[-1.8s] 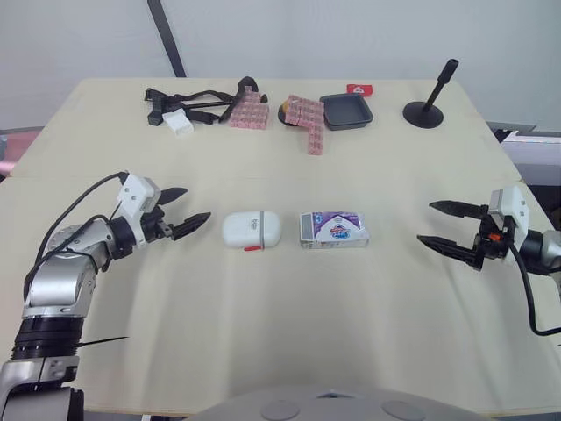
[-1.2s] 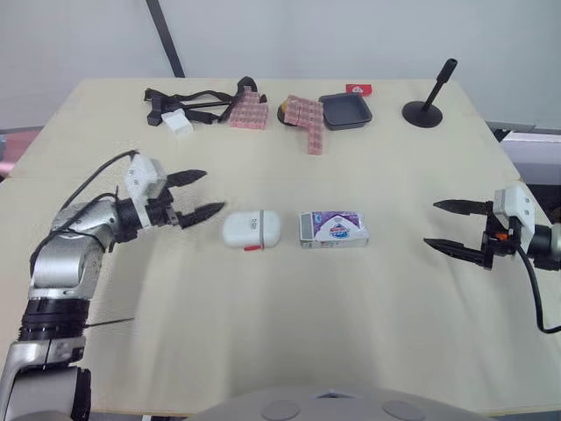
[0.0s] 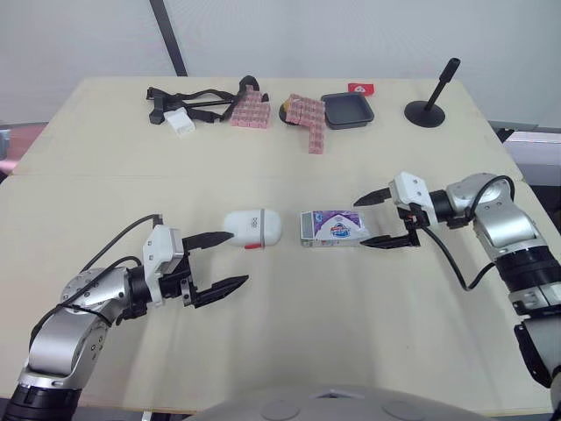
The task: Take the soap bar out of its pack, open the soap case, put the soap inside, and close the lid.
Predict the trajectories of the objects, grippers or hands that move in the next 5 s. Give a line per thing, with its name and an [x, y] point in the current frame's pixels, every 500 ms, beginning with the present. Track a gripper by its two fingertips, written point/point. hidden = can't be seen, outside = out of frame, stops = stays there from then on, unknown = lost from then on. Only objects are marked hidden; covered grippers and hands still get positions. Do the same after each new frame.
purple and white soap carton: [334, 230] [334, 230] [334, 229] [333, 227] [333, 226] [336, 226] [348, 226] [370, 227] [391, 229] [420, 225] [445, 199]
green soap bar: hidden hidden hidden hidden [321, 230] [320, 229] [325, 228] [334, 229] [342, 229] [347, 230] [347, 230]
left gripper: [234, 235]/[249, 276] [238, 233]/[253, 273] [241, 231]/[257, 270] [242, 231]/[259, 270] [242, 231]/[259, 270] [243, 231]/[260, 270] [245, 232]/[262, 271] [245, 233]/[262, 272] [245, 234]/[261, 274] [248, 236]/[263, 277] [251, 239]/[266, 282]
right gripper: [353, 205]/[359, 243] [350, 207]/[354, 245] [348, 209]/[350, 246] [351, 211]/[348, 241] [354, 212]/[347, 239] [358, 213]/[353, 237] [370, 215]/[366, 237] [393, 216]/[389, 238] [416, 218]/[412, 240] [448, 216]/[441, 238] [472, 202]/[457, 217]

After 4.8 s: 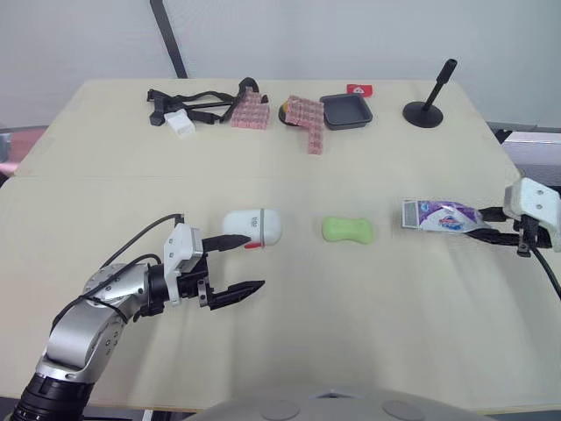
purple and white soap carton: [444, 217] [460, 188] [468, 188] [463, 194] [455, 195] [448, 197] stops
left gripper: [251, 239]/[266, 282] [253, 240]/[266, 284] [257, 239]/[270, 286] [259, 239]/[273, 286] [259, 239]/[273, 285] [260, 240]/[274, 287] [263, 242]/[276, 290] [257, 233]/[267, 278] [245, 218]/[251, 260] [240, 210]/[243, 250] [245, 210]/[247, 249]
right gripper: [475, 211]/[463, 232] [478, 195]/[463, 207] [479, 194]/[464, 206] [474, 197]/[457, 211] [468, 199]/[446, 212] [462, 194]/[432, 211] [457, 183]/[423, 205] [405, 243]/[396, 284] [397, 255]/[391, 299] [393, 253]/[387, 299] [392, 255]/[386, 300]

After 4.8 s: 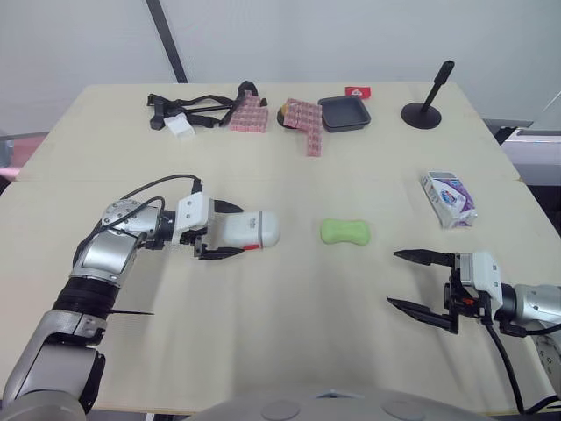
purple and white soap carton: [450, 200] [452, 202] [452, 202] [452, 202] [452, 202] [456, 203] [460, 204] stops
white soap case body with red tab: [242, 230] [244, 230] [244, 230] [245, 232] [245, 233] [264, 234] [282, 234] [297, 235] stops
white soap case lid: [272, 228] [273, 229] [273, 229] [273, 230] [274, 232] [294, 232] [314, 232] [332, 234] [335, 238] stops
left gripper: [244, 210]/[245, 250] [247, 209]/[249, 248] [247, 210]/[249, 249] [251, 212]/[252, 251] [252, 214]/[252, 253] [269, 212]/[271, 254] [287, 211]/[290, 255] [303, 210]/[306, 257] stops
right gripper: [393, 253]/[387, 298] [391, 257]/[384, 303] [388, 256]/[382, 302] [388, 258]/[382, 303] [388, 257]/[382, 303] [373, 248]/[365, 282] [358, 239]/[348, 262] [346, 232]/[333, 244] [343, 231]/[325, 239] [336, 231]/[325, 236] [336, 233]/[328, 236]

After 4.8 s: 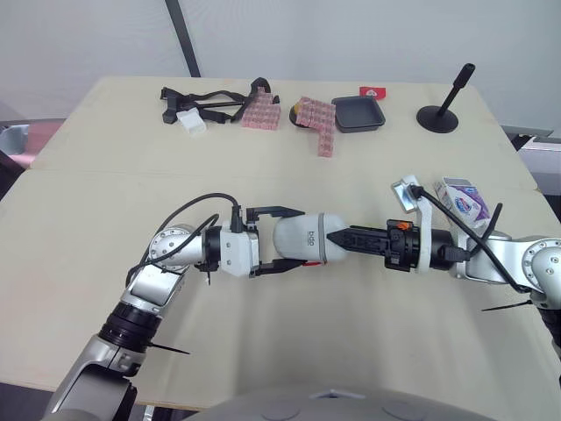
white soap case body with red tab: [300, 239] [300, 235] [299, 234] [298, 233] [296, 231] [293, 231] [289, 232] [285, 234] [280, 234] [274, 233] [274, 229]
white soap case lid: [336, 238] [339, 238] [355, 239] [380, 238] [406, 236] [419, 235] [413, 235] [407, 234] stops
gray ribbed soap tray: hidden hidden [309, 233] [307, 232] [305, 231] [303, 231] [298, 232] [294, 234] [289, 234] [282, 233] [281, 230]
left gripper: [305, 213]/[308, 261] [304, 211]/[308, 258] [303, 209]/[306, 257] [301, 209]/[305, 255] [298, 208]/[303, 254] [296, 209]/[300, 254] [292, 210]/[296, 254] [288, 212]/[292, 255] [283, 213]/[286, 254] [276, 212]/[280, 252] [278, 209]/[278, 247]
right gripper: [335, 232]/[326, 236] [337, 234]/[330, 237] [352, 235]/[345, 237] [376, 235]/[369, 236] [401, 234]/[394, 234] [410, 235]/[403, 242] [396, 239]/[389, 262] [382, 242]/[375, 283] [380, 246]/[371, 294] [382, 249]/[372, 297] [384, 253]/[373, 299]

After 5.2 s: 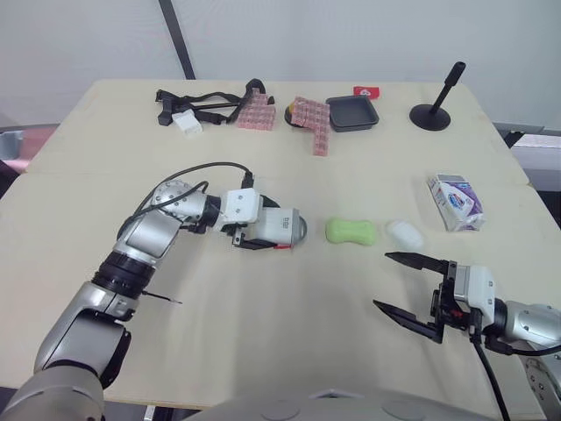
white soap case body with red tab: [276, 226] [281, 226] [287, 224] [285, 224] [252, 218] [242, 220] [245, 224] stops
gray ribbed soap tray: [283, 228] [289, 229] [296, 227] stops
left gripper: [280, 207]/[279, 244] [285, 208]/[282, 244] [290, 206]/[287, 240] [288, 206]/[283, 240] [257, 200]/[252, 235] [246, 202]/[242, 238] [250, 204]/[246, 240] [250, 203]/[244, 243] [249, 186]/[253, 229] [226, 246]/[237, 292] [219, 244]/[229, 289]
right gripper: [384, 254]/[373, 300] [382, 256]/[369, 301] [381, 255]/[368, 300] [379, 255]/[366, 300] [379, 253]/[366, 297] [384, 245]/[367, 285] [382, 249]/[366, 290] [382, 250]/[366, 293] [382, 242]/[369, 285] [378, 211]/[368, 253] [355, 209]/[351, 246]

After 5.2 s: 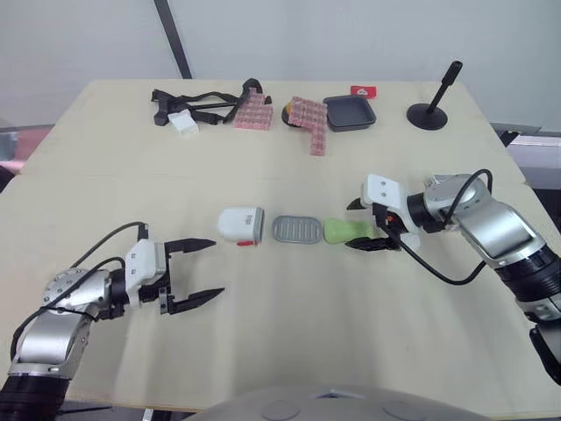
green soap bar: [350, 232] [350, 232] [350, 232] [336, 230] [303, 226] [297, 223] [297, 225] [297, 226] [302, 227] [296, 227] [296, 227]
left gripper: [216, 243]/[225, 288] [212, 233]/[221, 278] [211, 226]/[222, 270] [212, 224]/[223, 267] [212, 222]/[224, 264] [212, 221]/[224, 263] [211, 222]/[223, 265] [214, 224]/[224, 266] [215, 205]/[224, 245] [224, 193]/[224, 233] [229, 190]/[225, 229]
right gripper: [346, 208]/[345, 244] [345, 212]/[342, 247] [344, 216]/[342, 246] [331, 219]/[329, 242] [301, 215]/[298, 239] [295, 211]/[293, 234] [295, 212]/[294, 236] [295, 204]/[288, 235] [344, 229]/[332, 266] [383, 267]/[366, 305] [386, 275]/[368, 314]

